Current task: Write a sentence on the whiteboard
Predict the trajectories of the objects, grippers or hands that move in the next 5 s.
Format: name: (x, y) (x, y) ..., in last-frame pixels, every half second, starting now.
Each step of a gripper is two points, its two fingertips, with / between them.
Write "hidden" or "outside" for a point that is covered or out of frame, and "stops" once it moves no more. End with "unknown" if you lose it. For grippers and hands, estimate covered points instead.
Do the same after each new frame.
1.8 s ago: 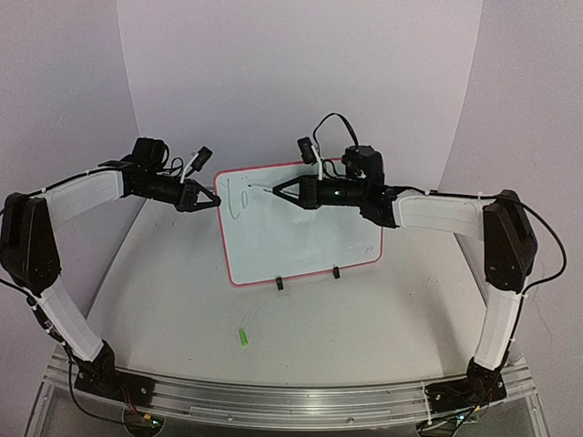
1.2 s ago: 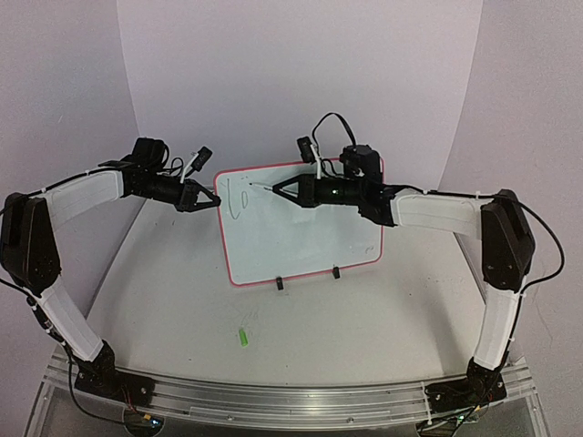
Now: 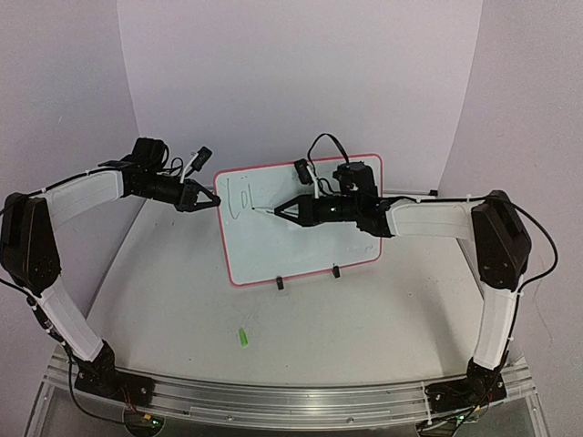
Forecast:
white marker pen: (275, 212) (277, 205) (282, 197) (287, 196) (288, 202) (288, 201) (288, 199) (289, 198) (288, 205) (290, 210) (297, 206)
right gripper: (274, 209)/(274, 213) (277, 202)/(276, 206) (281, 194)/(280, 198) (286, 193)/(285, 197) (287, 199)/(286, 203) (287, 198)/(286, 202) (288, 197)/(287, 200) (288, 195)/(287, 199) (287, 202)/(287, 206) (289, 207)/(289, 210) (297, 203)/(296, 207)

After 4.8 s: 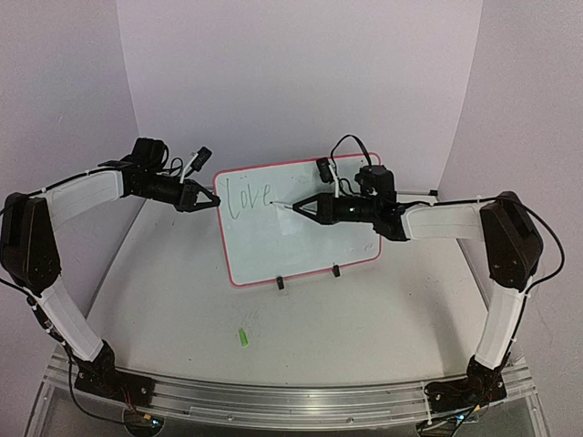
white marker pen: (293, 208) (304, 202) (314, 198) (316, 199) (311, 204) (310, 205) (312, 203) (314, 201) (314, 208) (314, 201) (319, 190)
right gripper: (293, 205)/(292, 208) (304, 199)/(303, 203) (314, 195)/(313, 198) (316, 196)/(315, 200) (310, 201)/(309, 204) (309, 202)/(308, 206) (311, 200)/(310, 204) (313, 198)/(312, 203) (313, 206)/(312, 209) (314, 198)/(313, 202) (318, 188)/(317, 192)

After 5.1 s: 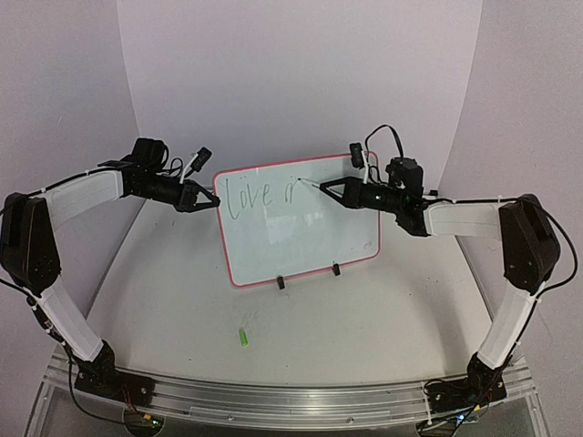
white marker pen: (321, 187) (322, 193) (326, 197) (331, 197) (332, 195) (329, 192) (329, 208) (331, 200) (331, 197) (331, 199) (332, 202)
right gripper: (320, 185)/(319, 188) (322, 191)/(321, 195) (325, 194)/(325, 199) (330, 194)/(329, 199) (332, 192)/(331, 196) (328, 189)/(327, 193) (328, 206)/(327, 209) (330, 198)/(329, 202) (330, 194)/(329, 198) (331, 196)/(330, 201) (331, 200)/(330, 204)

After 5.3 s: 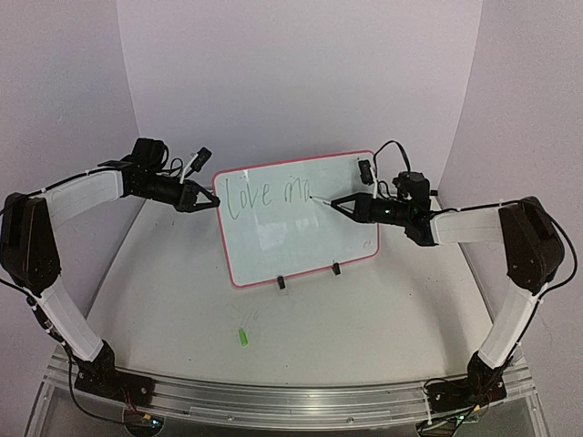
white marker pen: (332, 204) (335, 198) (337, 188) (335, 192) (335, 208) (337, 203) (339, 195) (339, 197) (340, 199) (341, 201) (344, 193)
right gripper: (332, 201)/(331, 206) (335, 196)/(334, 200) (337, 186)/(336, 190) (334, 190)/(333, 194) (334, 206)/(333, 210) (336, 201)/(335, 205) (338, 193)/(337, 196) (339, 194)/(338, 198) (340, 196)/(339, 200) (341, 198)/(340, 202) (344, 190)/(343, 195)

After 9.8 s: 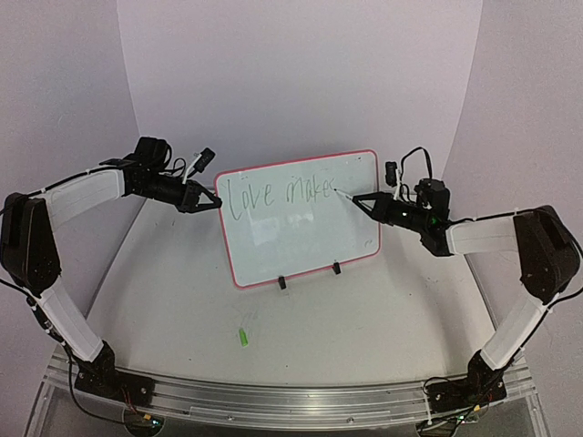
white marker pen: (353, 199) (352, 203) (351, 205) (356, 201) (369, 195) (367, 192) (368, 192) (370, 191) (367, 198) (368, 204) (375, 187)
right gripper: (353, 197)/(352, 200) (351, 200)/(350, 204) (350, 202)/(349, 206) (355, 198)/(354, 203) (368, 192)/(367, 197) (366, 189)/(365, 193) (367, 188)/(366, 193) (369, 188)/(368, 192) (366, 195)/(364, 199) (367, 201)/(366, 205) (375, 185)/(373, 188)

